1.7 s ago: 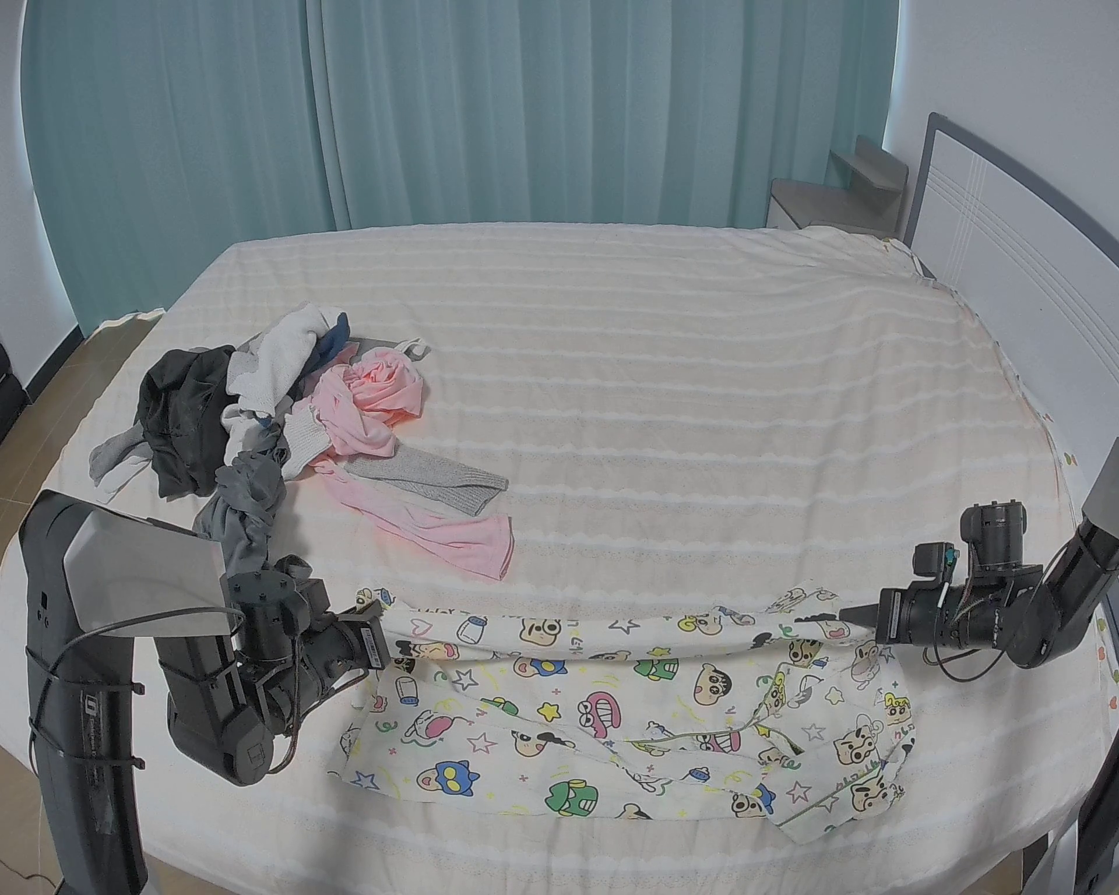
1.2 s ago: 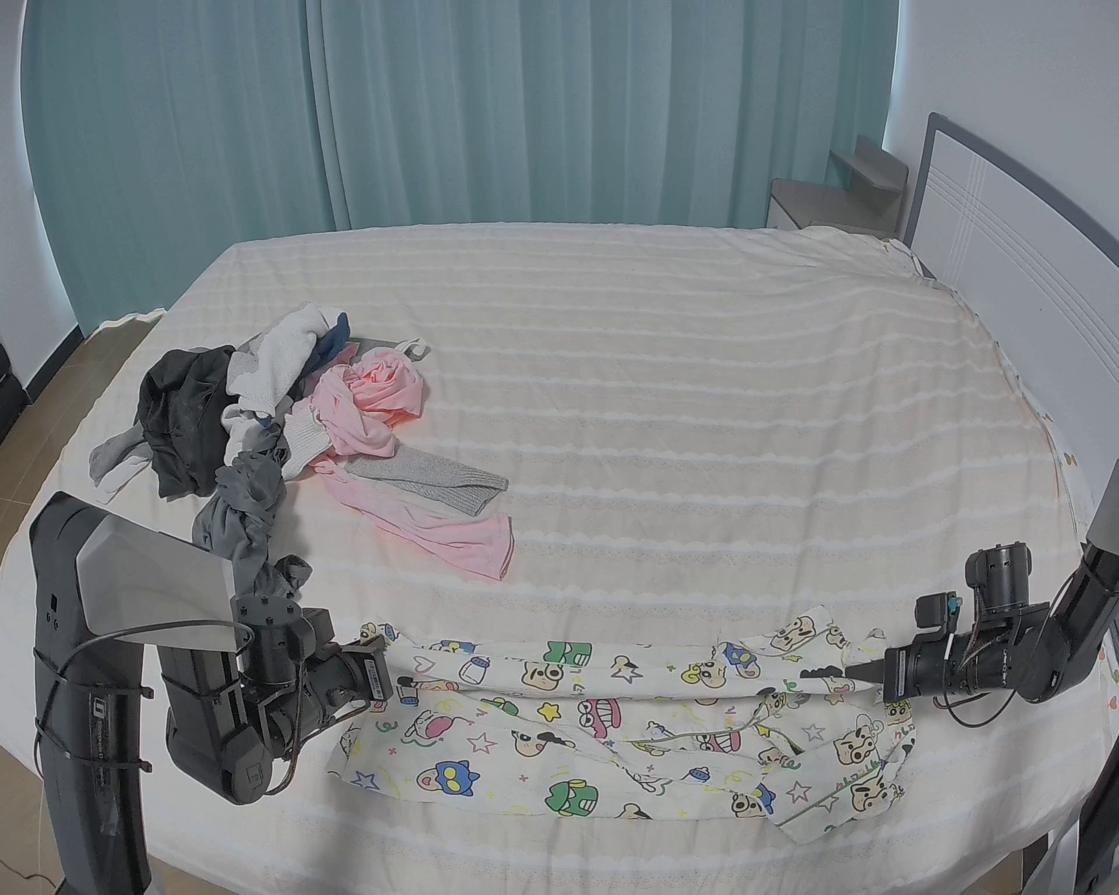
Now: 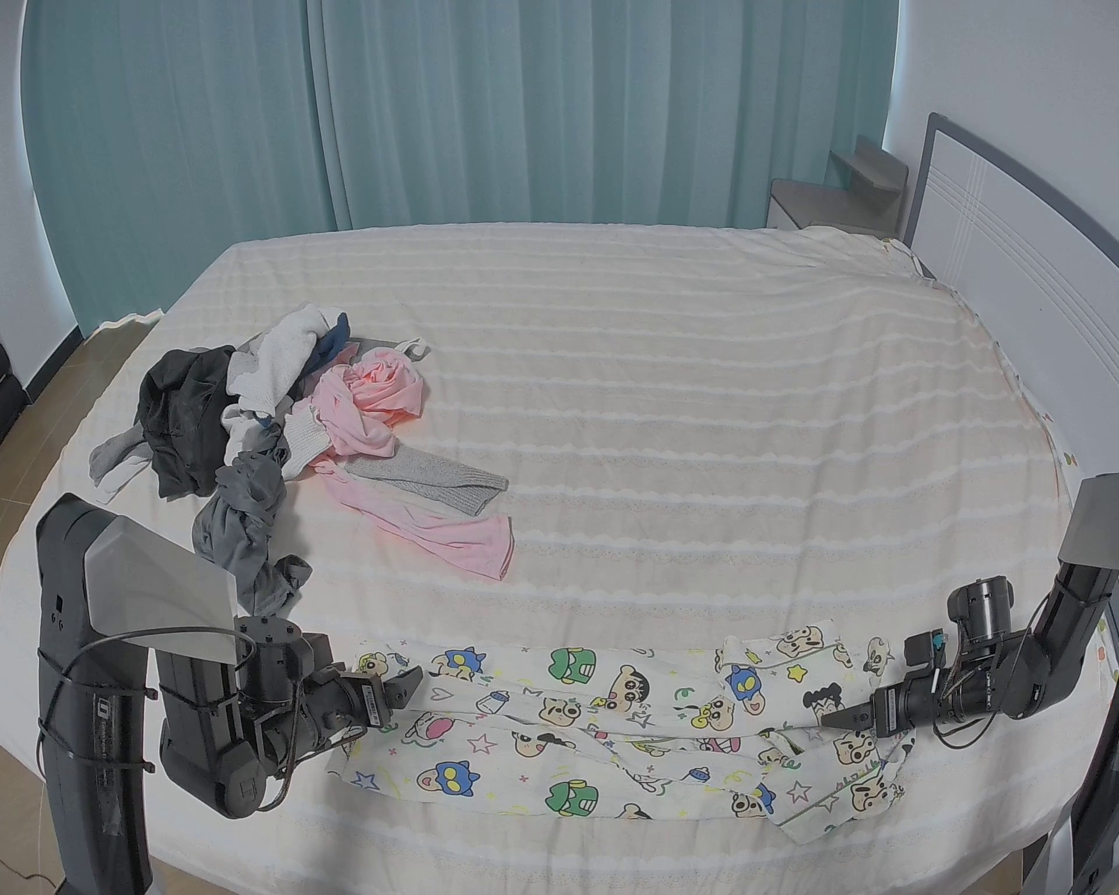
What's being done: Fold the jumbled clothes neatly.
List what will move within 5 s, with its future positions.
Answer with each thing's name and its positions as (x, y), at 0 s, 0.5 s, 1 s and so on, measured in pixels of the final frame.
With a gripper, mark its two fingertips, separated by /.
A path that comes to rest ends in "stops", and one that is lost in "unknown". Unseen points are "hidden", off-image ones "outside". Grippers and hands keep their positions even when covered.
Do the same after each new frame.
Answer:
robot's left gripper: (342, 664)/(414, 668) (302, 608)/(360, 573) (221, 523)/(249, 461) (196, 503)/(212, 443) (195, 504)/(211, 445) (201, 510)/(218, 451) (202, 511)/(219, 452) (204, 512)/(221, 454) (207, 516)/(225, 458) stops
robot's right gripper: (825, 709)/(878, 693) (846, 677)/(899, 663) (852, 618)/(911, 605) (817, 608)/(880, 601) (773, 630)/(837, 623) (761, 645)/(825, 636) (799, 645)/(802, 645) (818, 667)/(822, 667) (803, 674)/(834, 667) (788, 628)/(857, 618) (730, 638)/(803, 630)

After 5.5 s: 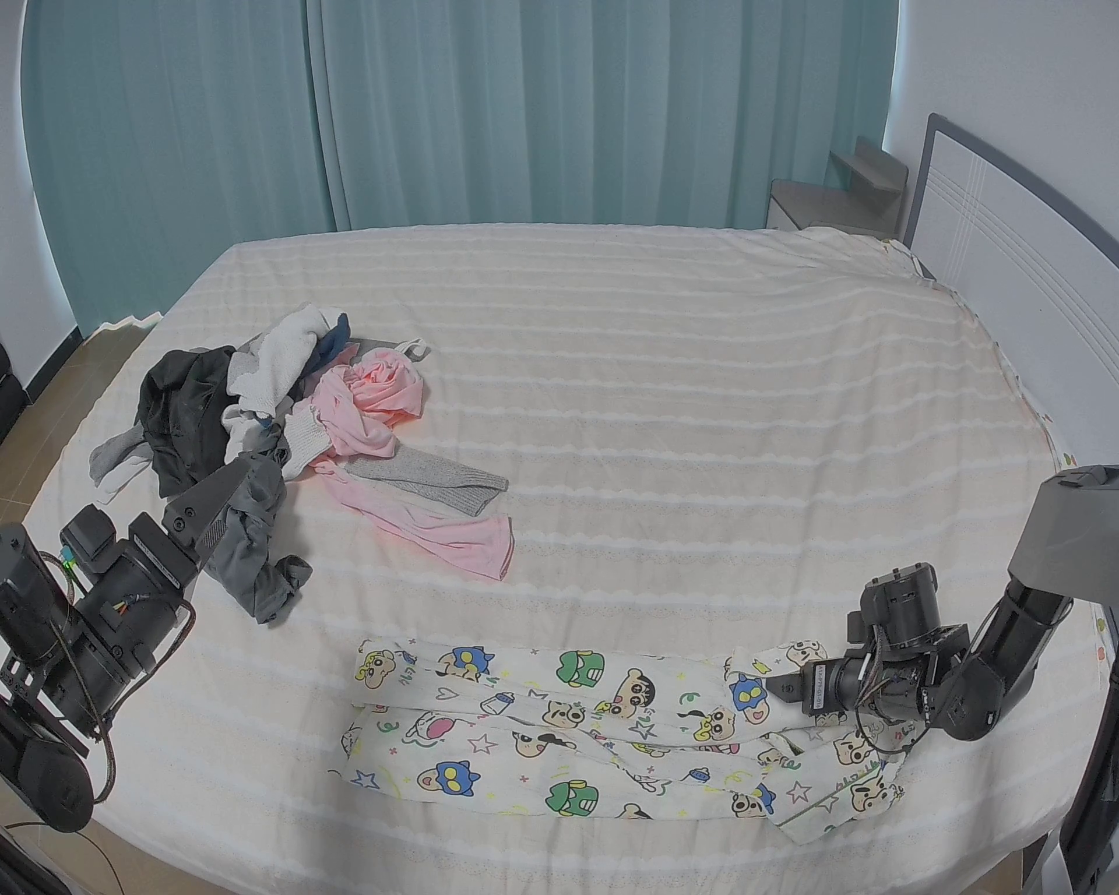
white cartoon-print pajama top: (633, 732) (633, 732) (633, 732) (633, 732) (633, 732) (633, 732) (633, 732) (633, 732) (630, 732) (628, 732) (590, 727)
robot's left gripper: (215, 525)/(235, 467) (231, 556)/(268, 516) (300, 641)/(374, 640) (333, 698)/(409, 703) (337, 655)/(409, 672) (348, 670)/(418, 687) (356, 686)/(424, 704) (362, 693)/(430, 712) (400, 705)/(405, 706) (390, 702)/(395, 704) (344, 683)/(349, 684)
robot's right gripper: (769, 671)/(842, 663) (861, 615)/(932, 617) (954, 617)/(1011, 612) (972, 617)/(1018, 609) (982, 614)/(1017, 613) stops

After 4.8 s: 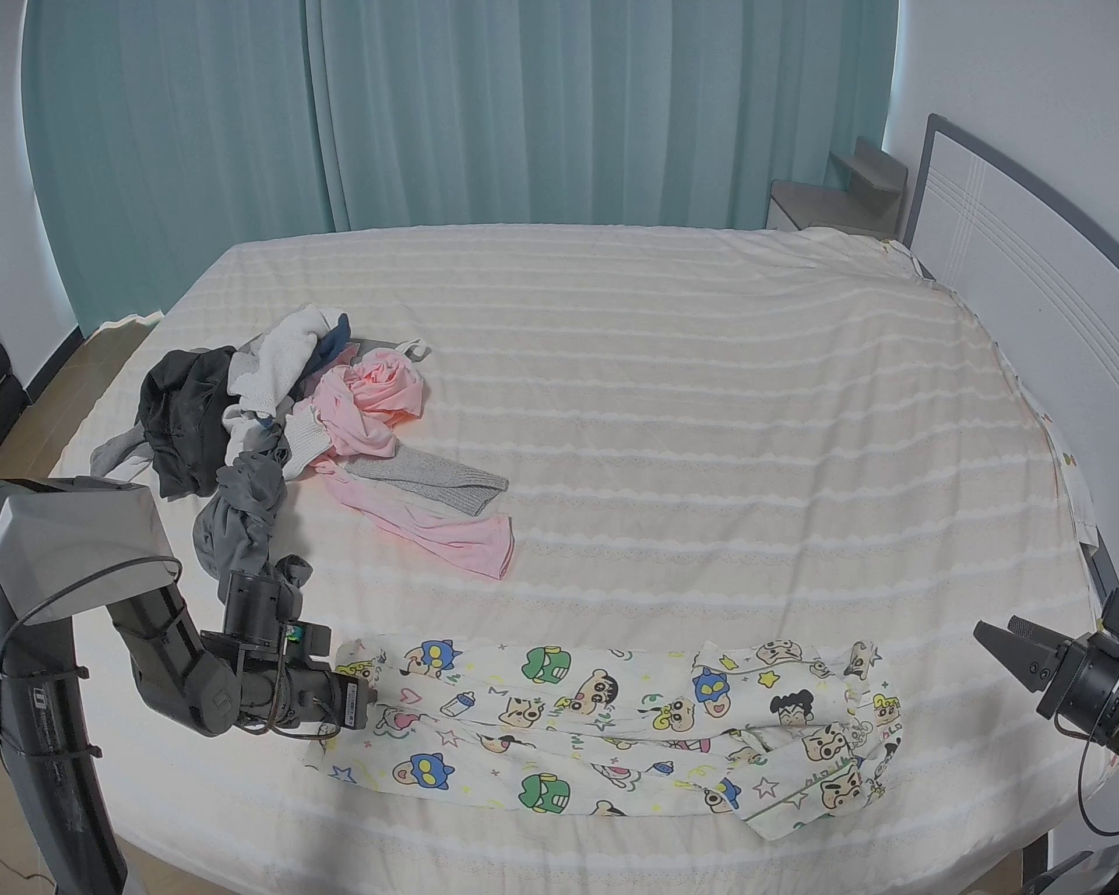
white cartoon-print pajama top: (607, 729) (565, 724) (489, 716) (443, 711) (464, 709) (520, 696) (562, 691) (584, 708) (589, 720) stops
robot's left gripper: (364, 689)/(370, 691) (314, 677)/(319, 678) (230, 657)/(234, 657) (175, 641)/(178, 640) (246, 613)/(249, 612) (419, 564)/(425, 564) (620, 578)/(628, 578) (667, 604)/(675, 603) (628, 603)/(729, 596) (566, 626)/(662, 621) (498, 665)/(589, 655)
robot's right gripper: (982, 618)/(1014, 613) (982, 618)/(1014, 613) (982, 618)/(1014, 613) (982, 619)/(1013, 614) (980, 619)/(1012, 616) (980, 620)/(1012, 616) (974, 633)/(1006, 629) (974, 634)/(1005, 630) (973, 634)/(1005, 630) (973, 634)/(1005, 630) (959, 654)/(992, 649)

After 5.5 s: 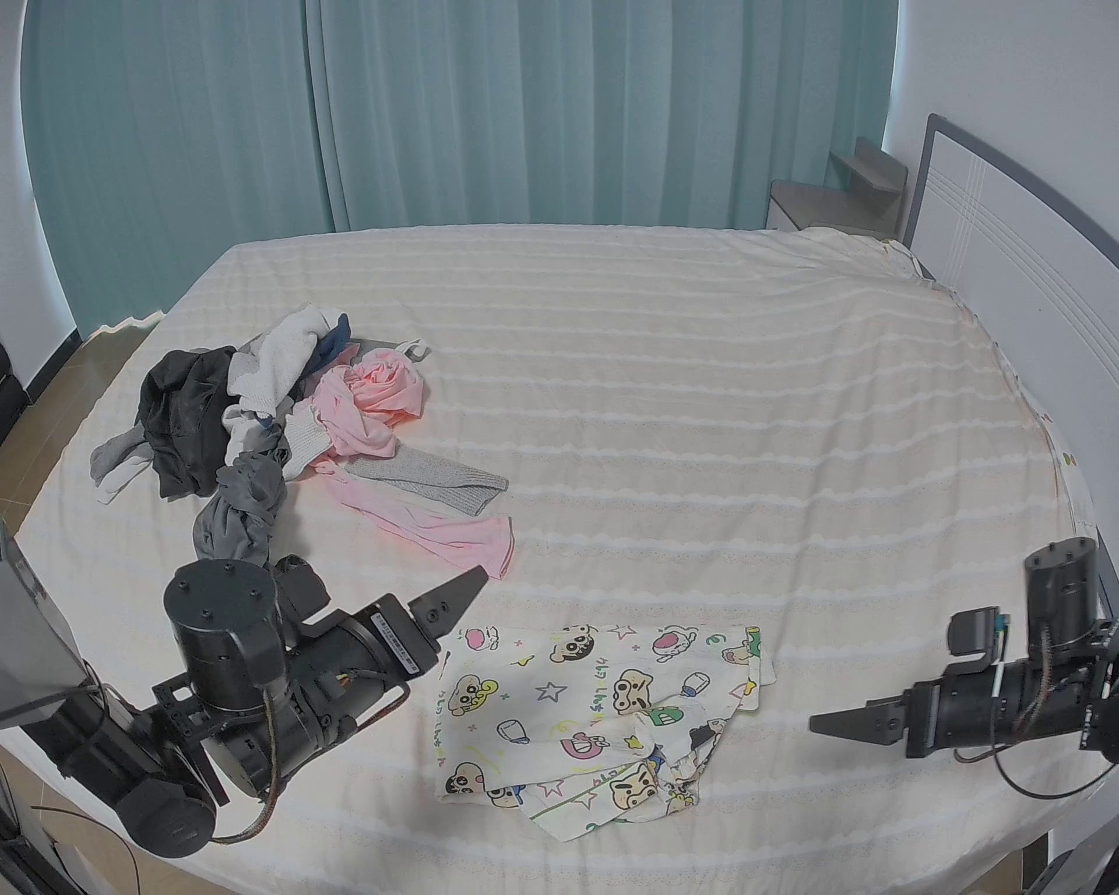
robot's left gripper: (402, 613)/(473, 571) (355, 579)/(421, 532) (350, 575)/(414, 526) (341, 570)/(404, 520) stops
robot's right gripper: (815, 710)/(869, 696) (680, 712)/(755, 706) (652, 745)/(729, 737) (634, 736)/(713, 735) (658, 728)/(678, 728) (692, 742)/(696, 742) (736, 763)/(739, 762) (757, 767)/(761, 767) (685, 757)/(763, 751) (651, 742)/(730, 744) (689, 747)/(694, 748)

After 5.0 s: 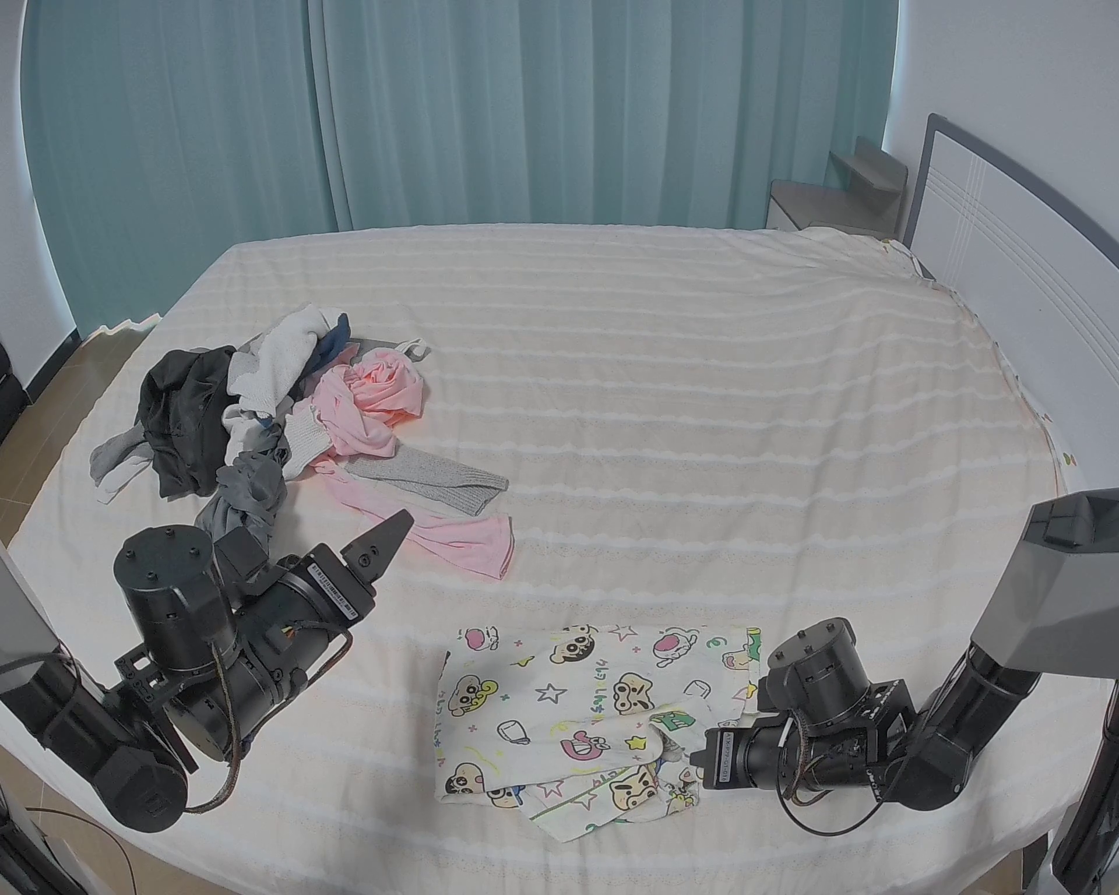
white cartoon-print pajama top: (593, 722) (594, 722) (594, 722) (594, 722) (594, 722) (594, 722) (591, 722) (587, 722) (576, 724) (501, 722) (359, 692)
robot's left gripper: (336, 567)/(398, 516) (335, 566)/(396, 515) (335, 566)/(397, 515) (337, 568)/(398, 517) (376, 628)/(441, 589) (413, 722)/(480, 697) (443, 721)/(508, 704) (463, 709)/(503, 700) (462, 701)/(467, 699) (384, 715)/(389, 713) (236, 672)/(239, 668)
robot's right gripper: (689, 747)/(694, 748) (717, 758)/(720, 758) (767, 775)/(771, 775) (778, 768)/(782, 767) (830, 700)/(900, 692) (950, 667)/(999, 654) (981, 646)/(1021, 637) stops

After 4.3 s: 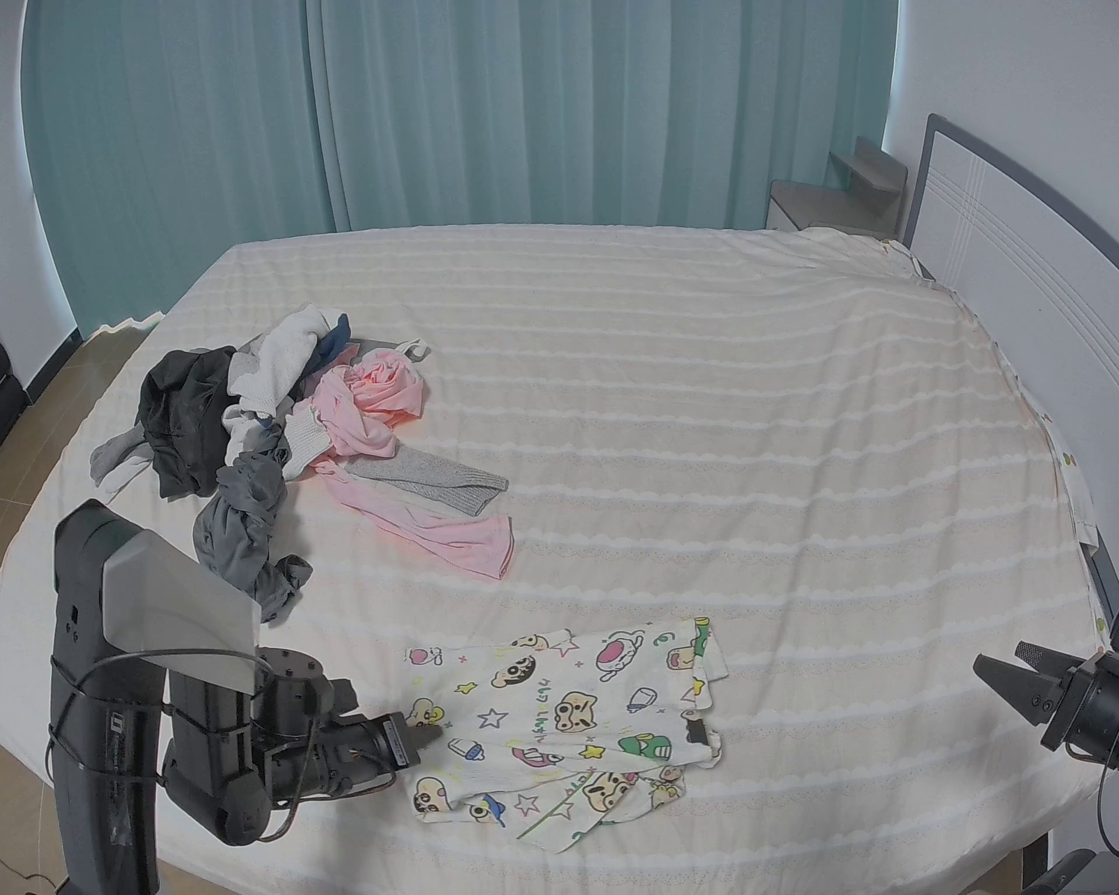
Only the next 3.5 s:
white cartoon-print pajama top: (551, 731) (427, 708) (257, 668) (228, 668) (217, 668) stops
robot's left gripper: (429, 729)/(434, 727) (300, 687)/(304, 683) (153, 658)/(154, 654) (106, 662)/(108, 621) (73, 641)/(74, 594) (41, 538)/(33, 497) (149, 582)/(103, 603) outside
robot's right gripper: (983, 650)/(1022, 638) (982, 651)/(1021, 640) (981, 652)/(1020, 642) (982, 652)/(1021, 641) (993, 638)/(1031, 629) (1008, 630)/(1045, 616) (1030, 709)/(1069, 670) (1028, 783)/(1081, 723)

